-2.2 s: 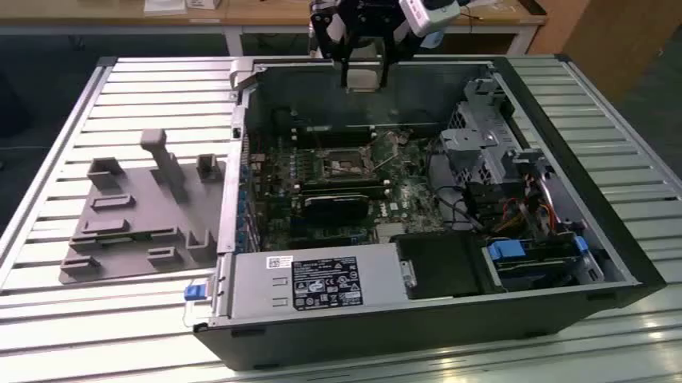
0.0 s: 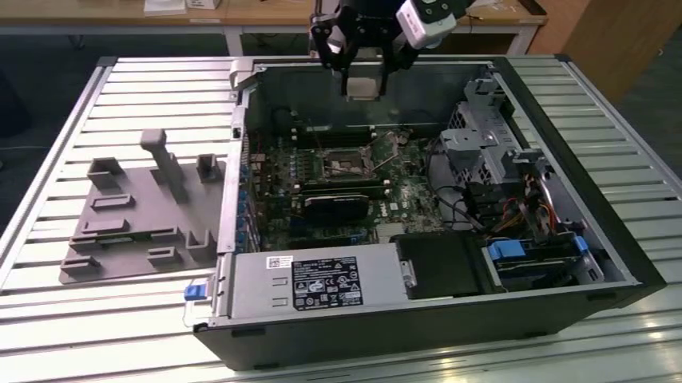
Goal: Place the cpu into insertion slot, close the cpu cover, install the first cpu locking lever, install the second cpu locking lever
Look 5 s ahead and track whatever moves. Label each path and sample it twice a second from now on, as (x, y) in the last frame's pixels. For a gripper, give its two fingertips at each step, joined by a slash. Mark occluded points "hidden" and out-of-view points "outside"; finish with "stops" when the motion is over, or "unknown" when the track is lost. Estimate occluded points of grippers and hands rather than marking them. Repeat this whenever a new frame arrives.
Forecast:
silver CPU chip: (362, 88) (363, 93) (363, 97) (363, 101) (363, 105) (363, 110) (363, 113) (362, 116) (362, 119) stops
gripper: (377, 99)/(346, 100) (377, 103)/(346, 104) (377, 107)/(347, 108) (377, 111)/(347, 112) (377, 114)/(347, 115) (377, 118)/(347, 119) (376, 121)/(347, 122) (376, 125)/(347, 126) (374, 127)/(346, 128) stops

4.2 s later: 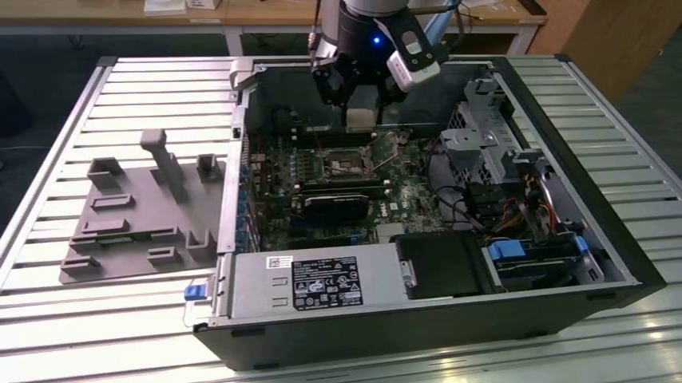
silver CPU chip: (361, 120) (361, 123) (360, 125) (360, 127) (360, 128) (360, 129) (359, 130) stops
gripper: (374, 127)/(346, 129) (374, 129)/(345, 130) (374, 132)/(345, 132) (374, 135)/(346, 133) (374, 138)/(346, 134) (375, 140)/(347, 134) (375, 142)/(348, 135) (375, 144)/(349, 135) stops

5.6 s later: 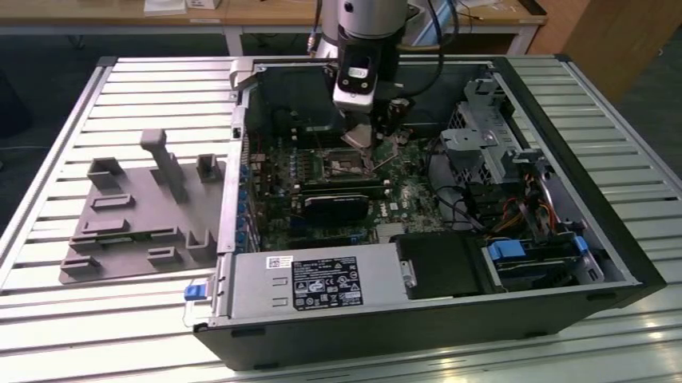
gripper: (374, 151)/(353, 137) (373, 153)/(354, 138) (372, 155)/(355, 139) (372, 156)/(355, 140) (371, 158)/(356, 140) (369, 159)/(357, 141) (368, 161)/(358, 142) stops

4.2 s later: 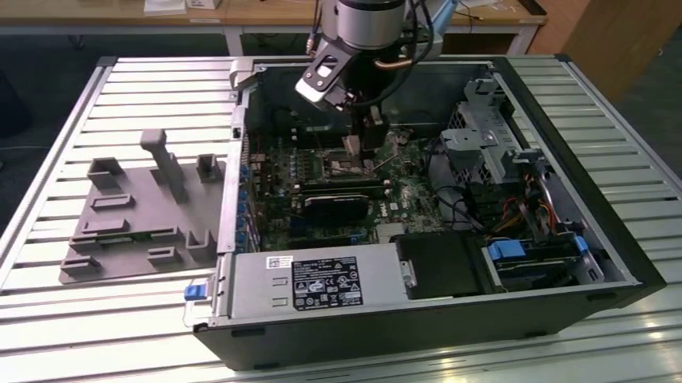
gripper: (365, 163)/(359, 143) (365, 164)/(359, 144) (365, 165)/(360, 145) (365, 167)/(360, 147) (365, 169)/(360, 149) (363, 170)/(359, 151) (363, 171)/(359, 152) (362, 171)/(358, 151) (359, 170)/(355, 151) (356, 170)/(352, 151) (353, 170)/(350, 152)

